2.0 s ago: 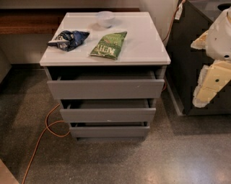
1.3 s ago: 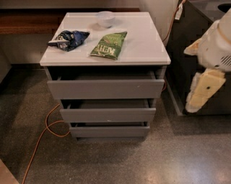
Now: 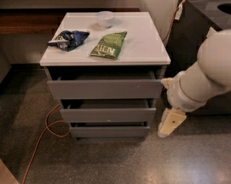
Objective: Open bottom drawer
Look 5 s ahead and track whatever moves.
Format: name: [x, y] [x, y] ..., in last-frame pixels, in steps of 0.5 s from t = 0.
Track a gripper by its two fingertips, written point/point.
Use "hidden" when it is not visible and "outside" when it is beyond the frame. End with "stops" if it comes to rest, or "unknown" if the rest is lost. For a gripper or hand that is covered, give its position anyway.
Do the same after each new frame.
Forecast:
robot gripper: [161, 81]/[161, 135] [158, 86]/[159, 140] [154, 88]/[156, 142] [140, 99]/[140, 148] [127, 108]/[127, 154] [123, 116]/[122, 158] [122, 123]/[121, 162] [120, 126]/[119, 164] [119, 130]/[118, 167] [121, 130]/[120, 166] [123, 129]/[124, 162]

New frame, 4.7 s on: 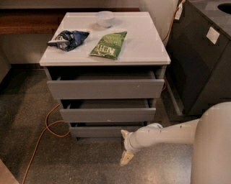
gray drawer: [109, 127] [109, 127] [109, 127] [109, 127] [109, 127] [109, 127] [109, 127] [109, 127] [109, 128] [109, 130] [109, 134]
robot gripper: [121, 130]/[122, 165] [124, 128]/[125, 160] [125, 126]/[127, 156] [125, 125]/[127, 153] [124, 125]/[125, 151] [125, 123]/[125, 149] [127, 123]/[124, 147] [127, 122]/[123, 144] [125, 125]/[123, 138] [124, 130]/[123, 136] [125, 138]/[124, 143]

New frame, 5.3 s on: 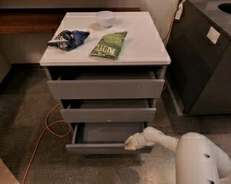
robot gripper: [125, 143]/[125, 148] [124, 146]/[124, 150] [124, 146]/[124, 152] [124, 147]/[124, 152] [123, 147]/[123, 152] [123, 148]/[123, 153] [122, 148]/[121, 160] [122, 142]/[122, 165] [122, 142]/[121, 158] [123, 142]/[122, 151] [123, 143]/[124, 145]

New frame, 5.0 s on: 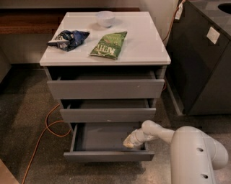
gray drawer: [109, 141] [109, 141] [109, 141] [109, 142] [109, 144] [109, 147] [109, 148] [109, 151] stops
robot gripper: [123, 143]/[124, 145] [123, 144]/[124, 146] [122, 146]/[123, 147] [122, 148]/[123, 150] [121, 152]/[123, 154] [120, 156]/[121, 158] [118, 160]/[120, 162] [117, 164]/[119, 166] [116, 166]/[118, 168] [117, 166]/[119, 168] [118, 165]/[120, 167]

